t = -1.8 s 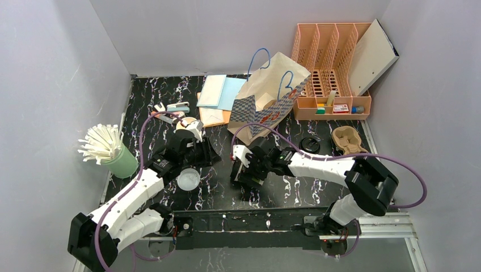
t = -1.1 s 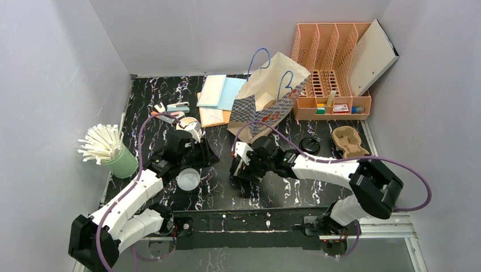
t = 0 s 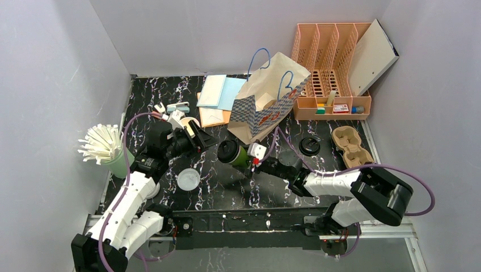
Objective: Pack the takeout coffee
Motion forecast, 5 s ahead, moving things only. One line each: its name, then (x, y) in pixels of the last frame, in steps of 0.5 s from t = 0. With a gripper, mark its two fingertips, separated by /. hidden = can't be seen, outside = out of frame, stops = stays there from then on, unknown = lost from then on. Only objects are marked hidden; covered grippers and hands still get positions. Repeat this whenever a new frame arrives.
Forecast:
green coffee cup with black lid: (235, 156) (234, 156) (232, 160) (232, 162) (232, 162) (231, 163) (231, 164) (229, 164) (225, 165) (226, 167) (232, 167)
robot's left gripper: (209, 147)/(218, 139) (213, 142)/(216, 141) (214, 140)/(218, 142) (217, 143)/(221, 146) (218, 149)/(221, 151) (218, 149)/(221, 153) (220, 152)/(220, 152) (218, 154)/(219, 155) (215, 153)/(216, 154) (221, 156)/(222, 157) (224, 153)/(230, 158)
robot's right gripper: (233, 164)/(239, 146) (231, 165)/(237, 147) (230, 170)/(235, 152) (230, 172)/(234, 153) (230, 172)/(234, 153) (230, 173)/(234, 154) (230, 173)/(234, 155) (229, 177)/(234, 156) (232, 175)/(238, 155) (239, 165)/(252, 150) (243, 165)/(258, 160)

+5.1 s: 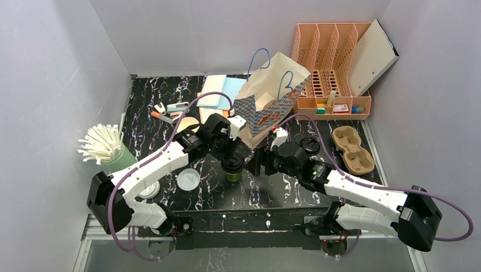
robot's left gripper: (225, 151)/(232, 156) (213, 146)/(227, 151) (214, 163)/(224, 163) (215, 160)/(222, 158) (216, 144)/(225, 145) (224, 148)/(233, 152) (223, 150)/(232, 153) (221, 151)/(230, 154) stops
robot's right gripper: (245, 165)/(259, 161) (246, 157)/(263, 152) (243, 163)/(254, 162) (242, 166)/(251, 168) (238, 174)/(244, 177) (236, 173)/(241, 177) (234, 171)/(238, 175) (235, 169)/(239, 173) (235, 170)/(238, 173) (234, 169)/(236, 171) (234, 168)/(235, 170)

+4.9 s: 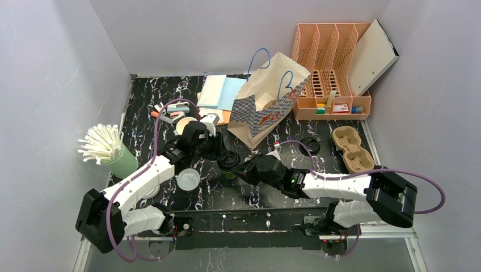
green coffee cup with black lid: (228, 165) (227, 163) (227, 162) (225, 161) (223, 159) (221, 159) stops
robot's left gripper: (221, 152)/(228, 154) (220, 152)/(227, 153) (217, 152)/(224, 152) (216, 151)/(223, 151) (215, 150)/(222, 150) (214, 148)/(221, 148) (213, 148)/(220, 147) stops
robot's right gripper: (234, 169)/(235, 170) (233, 168)/(234, 169) (232, 166)/(234, 167) (231, 165)/(232, 167) (229, 165)/(230, 166) (227, 164)/(228, 166) stops

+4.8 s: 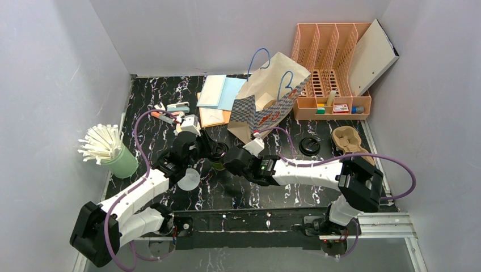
green coffee cup with black lid: (218, 156) (221, 158) (226, 159) (235, 157) (242, 155) (239, 157) (235, 164) (235, 165) (237, 166) (237, 164) (246, 160)
robot's left gripper: (211, 146)/(217, 145) (210, 146)/(217, 145) (216, 151)/(224, 151) (214, 154)/(225, 154) (223, 145)/(235, 145) (224, 142)/(232, 142) (221, 154)/(226, 153) (219, 152)/(225, 152) (216, 153)/(222, 153) (218, 167)/(224, 166) (224, 165)/(229, 164)
robot's right gripper: (225, 162)/(226, 163) (226, 160)/(228, 161) (245, 162)/(247, 162) (244, 158)/(257, 159) (254, 159)/(270, 159) (247, 156)/(260, 157) (242, 166)/(255, 167) (243, 163)/(256, 160) (243, 157)/(249, 153) (245, 158)/(249, 155) (252, 153)/(258, 149)

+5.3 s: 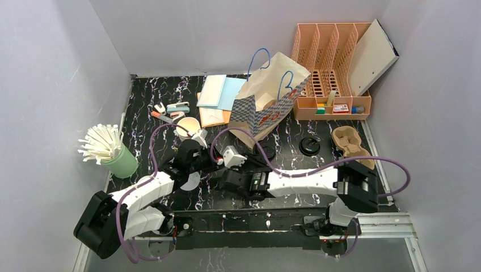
robot's left gripper: (224, 164)/(229, 162) (221, 162)/(226, 160) (224, 157)/(231, 156) (237, 147)/(244, 147) (246, 139)/(254, 139) (249, 139)/(267, 143) (253, 142)/(274, 148) stops
robot's right gripper: (258, 159)/(262, 154) (255, 165)/(263, 153) (252, 150)/(269, 137) (263, 143)/(278, 139) (266, 142)/(275, 141) (280, 140)/(285, 141) (292, 137)/(299, 138) (292, 138)/(299, 139) (290, 139)/(297, 141) (290, 140)/(296, 142) (285, 146)/(291, 148)

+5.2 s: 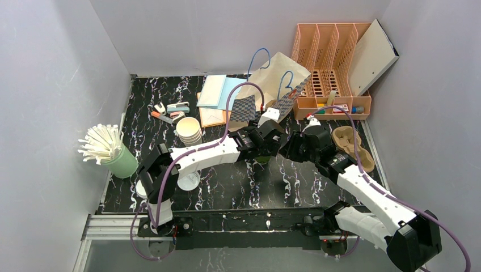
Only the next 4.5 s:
green coffee cup with black lid: (262, 150) (256, 156) (252, 159) (251, 159) (250, 159) (249, 158) (248, 157) stops
robot's left gripper: (256, 140)/(272, 145) (250, 145)/(266, 151) (243, 150)/(259, 156) (243, 150)/(259, 156) (243, 150)/(260, 156) (243, 150)/(259, 156) (242, 149)/(258, 155) stops
robot's right gripper: (280, 150)/(284, 152) (273, 152)/(277, 154) (266, 154)/(269, 156) (262, 156)/(265, 158) (261, 157)/(264, 158) (261, 158)/(263, 159) (260, 157)/(261, 158) stops

